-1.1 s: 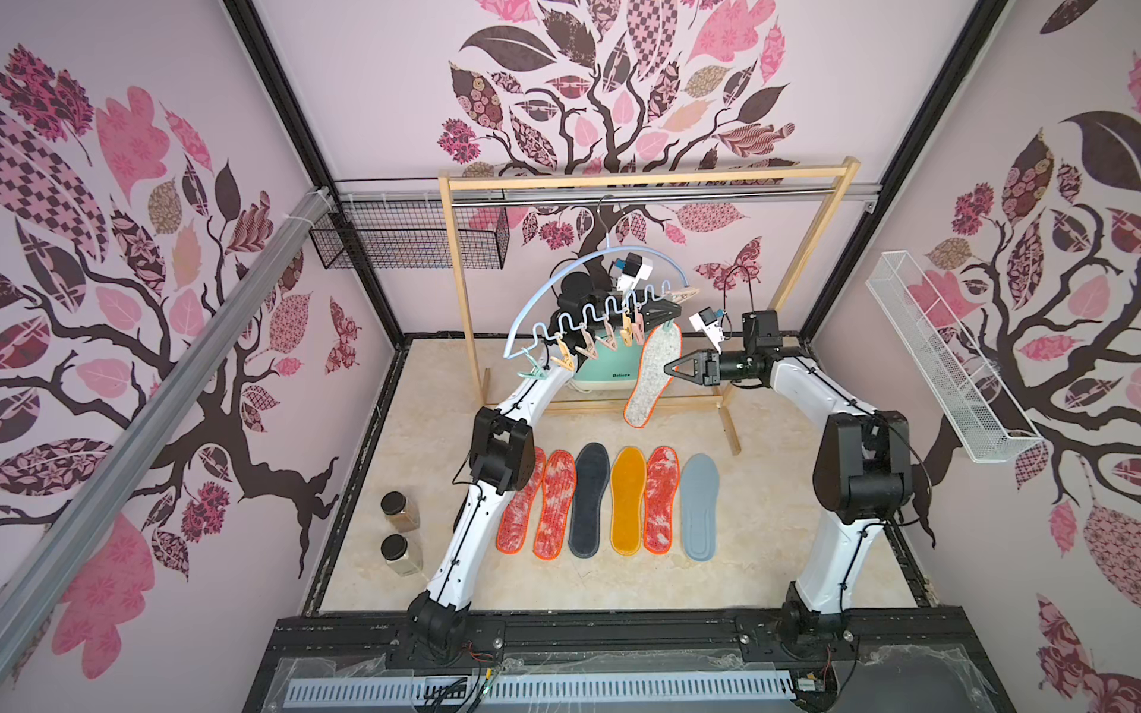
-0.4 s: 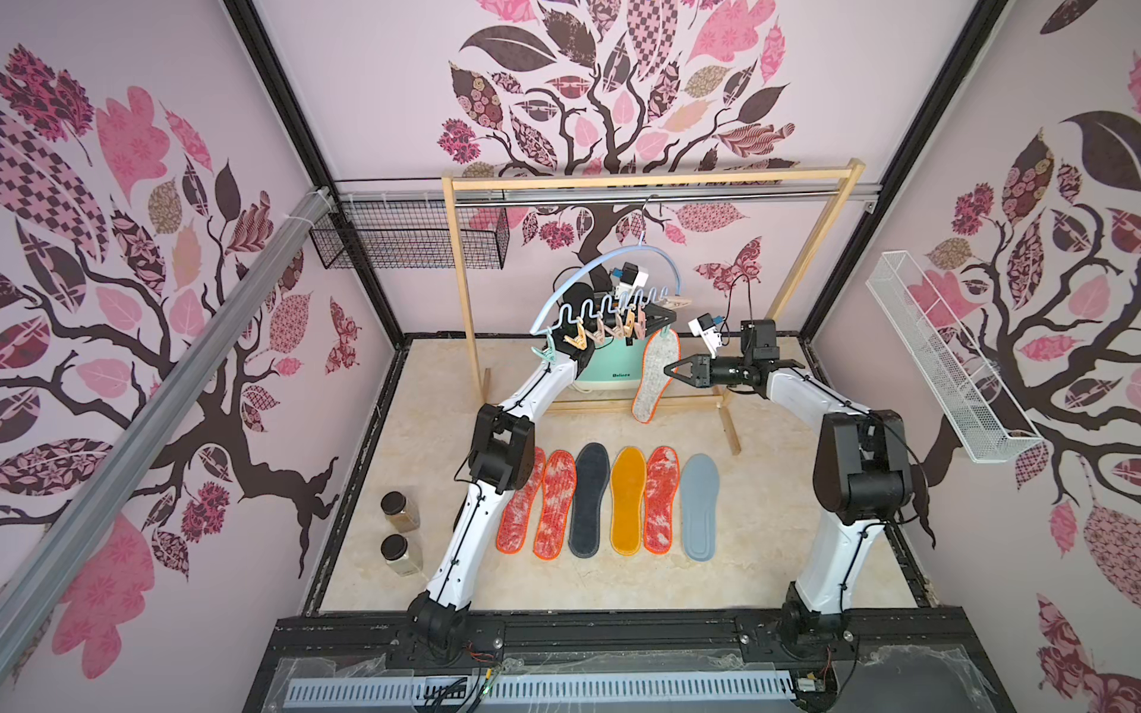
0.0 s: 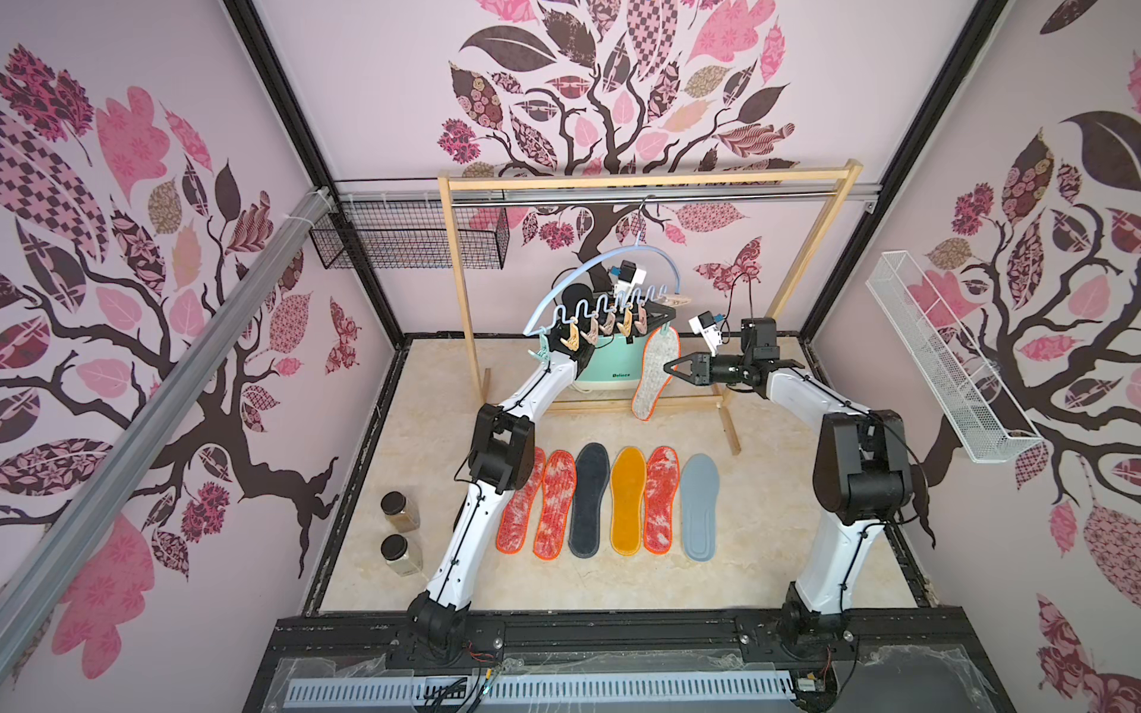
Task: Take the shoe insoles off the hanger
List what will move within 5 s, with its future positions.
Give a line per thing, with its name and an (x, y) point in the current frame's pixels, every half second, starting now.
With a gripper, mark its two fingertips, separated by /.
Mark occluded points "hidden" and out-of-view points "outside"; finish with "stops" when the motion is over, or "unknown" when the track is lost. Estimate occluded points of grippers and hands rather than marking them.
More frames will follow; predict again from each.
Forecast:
orange-edged insole, white and red sides: (654, 374) (654, 374) (654, 378) (651, 381) (647, 385) (650, 390) (653, 394) (652, 395) (657, 400) (678, 411) (721, 433)
robot's left gripper: (671, 308)/(671, 309) (664, 299)/(667, 306) (662, 298)/(666, 312) (658, 300)/(662, 320) (669, 306)/(671, 325) (670, 314)/(670, 318) (668, 313)/(668, 316) (659, 305)/(661, 311) (648, 309)/(657, 324) (618, 336)/(636, 346) (584, 378)/(607, 378)
robot's right gripper: (665, 367)/(666, 367) (665, 368)/(665, 368) (664, 373)/(664, 373) (663, 375)/(663, 375) (658, 379)/(658, 379) (657, 380)/(657, 380) (657, 380)/(658, 380) (657, 392)/(658, 392) (664, 393)/(665, 393) (679, 405)/(680, 405) (722, 425)/(723, 425)

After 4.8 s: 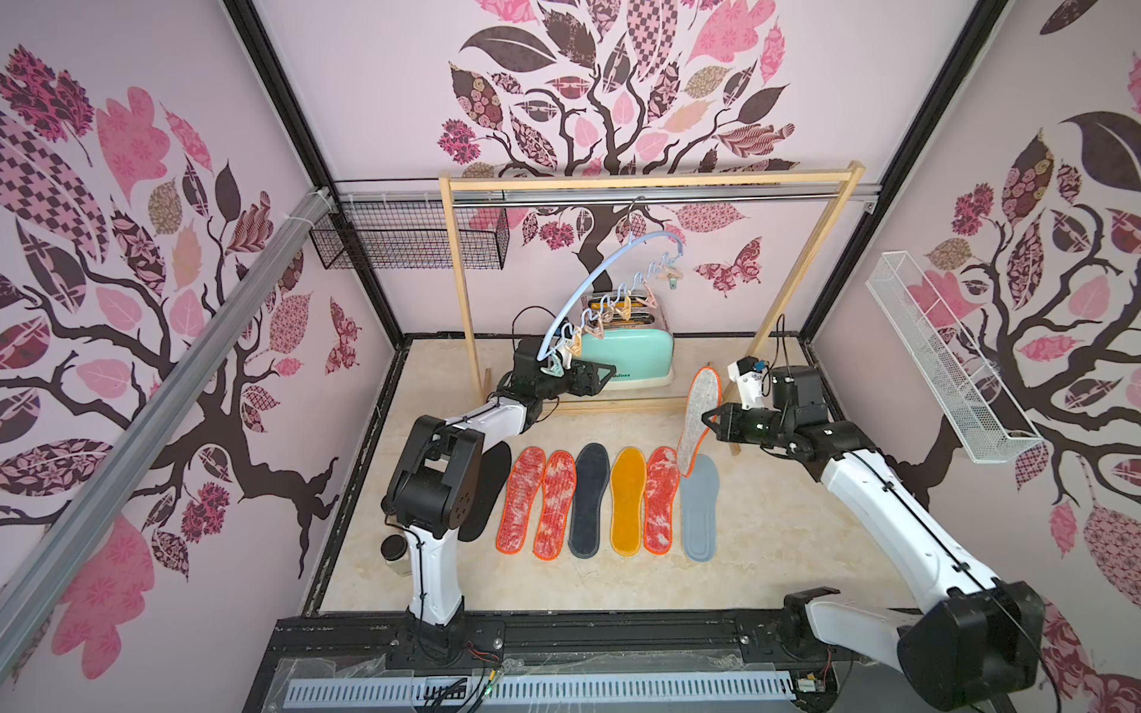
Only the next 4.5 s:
orange-edged insole, white and red sides: (699, 417) (751, 455) (751, 474) (738, 487) (729, 501) stops
light blue clip hanger: (613, 294) (628, 289) (622, 298) (622, 302) (623, 305) (629, 303) stops
robot's left gripper: (593, 364)/(615, 368) (571, 407)/(596, 404) (563, 424)/(592, 424) (556, 432)/(586, 432) (555, 436)/(586, 437) (554, 441)/(584, 442) (491, 451)/(529, 451) (432, 458)/(477, 444) (437, 444)/(479, 439) (435, 429)/(476, 422)
robot's right gripper: (702, 417)/(703, 417) (752, 447)/(754, 448) (749, 456)/(750, 456) (740, 469)/(742, 470) (741, 472)/(751, 475) (731, 484)/(740, 488) (738, 438)/(774, 453) (751, 437)/(796, 448) (744, 431)/(786, 441) (741, 415)/(783, 424)

